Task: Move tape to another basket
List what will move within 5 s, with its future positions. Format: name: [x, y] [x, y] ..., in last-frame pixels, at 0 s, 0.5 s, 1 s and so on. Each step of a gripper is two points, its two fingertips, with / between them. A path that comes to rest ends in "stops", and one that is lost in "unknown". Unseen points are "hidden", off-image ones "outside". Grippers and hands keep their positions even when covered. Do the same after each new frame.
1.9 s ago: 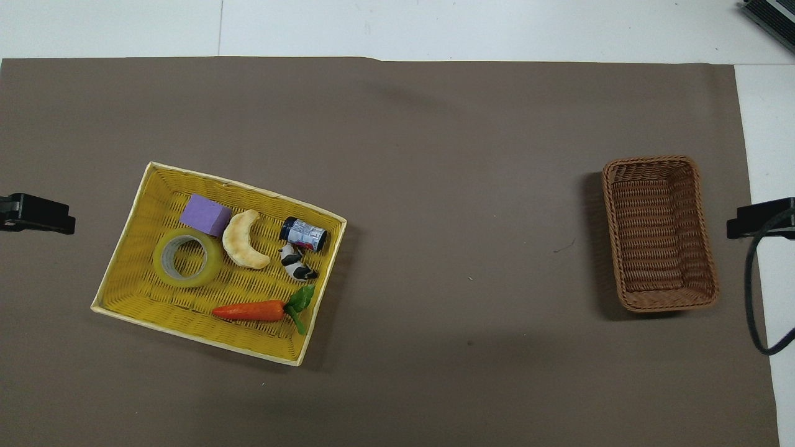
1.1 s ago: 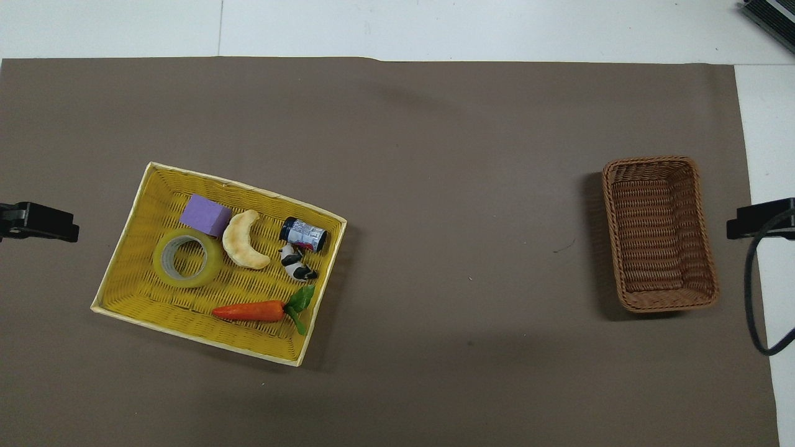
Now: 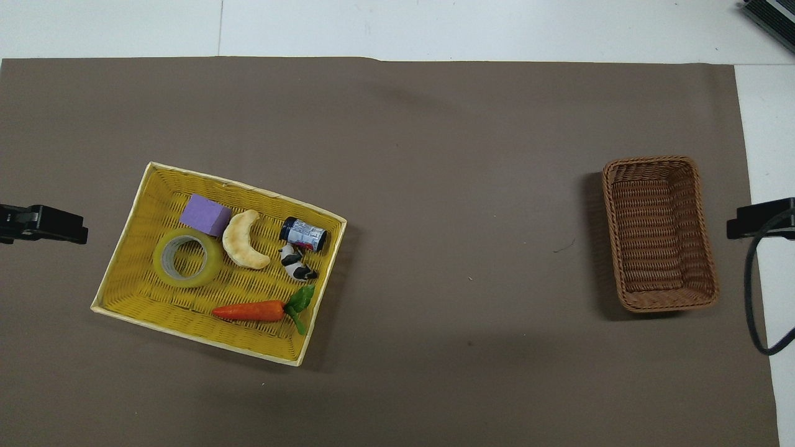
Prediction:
yellow tape roll: [188, 258] [188, 258] [188, 258] [188, 258] [189, 257] [193, 254] [195, 252] [199, 249] [206, 217] [299, 218] [396, 229]
robot's left gripper: [79, 235]/[11, 235] [111, 233]/[50, 233] [157, 257]/[109, 255] [182, 276]/[149, 274] [185, 277]/[163, 276] [187, 261]/[168, 263] [191, 256]/[173, 258] [181, 249]/[170, 250] [182, 222]/[170, 224] [288, 227]/[277, 231] [378, 234]/[367, 237]
robot's right gripper: outside/[734, 229] outside/[734, 229] outside/[734, 229] outside/[734, 229] outside/[734, 229] outside/[735, 229] outside/[735, 229] outside/[736, 229] [783, 238]/[711, 232] [660, 245]/[597, 249] [582, 257]/[529, 256]

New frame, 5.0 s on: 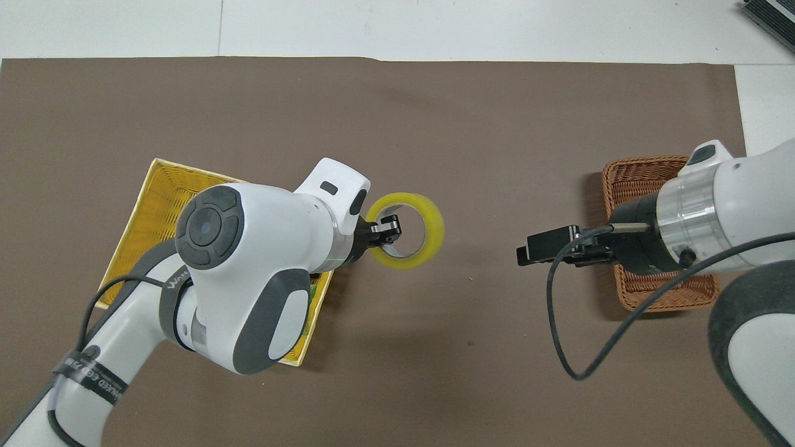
yellow tape roll: [405, 230] [449, 247] [487, 255] [510, 255] [531, 252] [581, 222] [676, 205] [694, 198] [678, 205] [665, 219] [657, 227]
robot's left gripper: [384, 234]/[373, 238] [443, 251]/[432, 254] [470, 256]/[457, 259] [488, 253]/[471, 257] [442, 250]/[387, 269] [308, 209]/[260, 235] [185, 199]/[126, 212] [123, 198]/[57, 199] [121, 198]/[56, 200] [115, 197]/[49, 199] [123, 199]/[56, 199]
robot's right gripper: [576, 258]/[524, 256] [551, 263]/[501, 261] [552, 263]/[505, 262] [548, 263]/[520, 262] [557, 255]/[539, 254] [593, 232]/[589, 231] [703, 220]/[700, 218] [701, 209]/[698, 207] [682, 216]/[680, 214] [671, 229]/[669, 228] [667, 235]/[664, 233]

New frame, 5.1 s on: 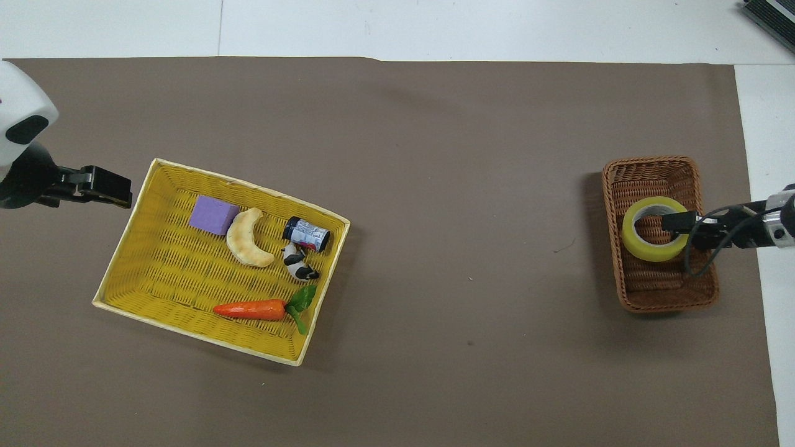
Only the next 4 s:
robot's left gripper: [124, 203]/[57, 203] [117, 207]/[51, 209] [97, 205]/[31, 210] [90, 205]/[24, 211] stops
robot's right gripper: [667, 236]/[662, 233] [684, 239]/[659, 227] [713, 198]/[673, 190] [696, 181]/[644, 170] [712, 201]/[652, 185] outside/[740, 206] outside/[722, 216] outside/[729, 233] outside/[728, 233]

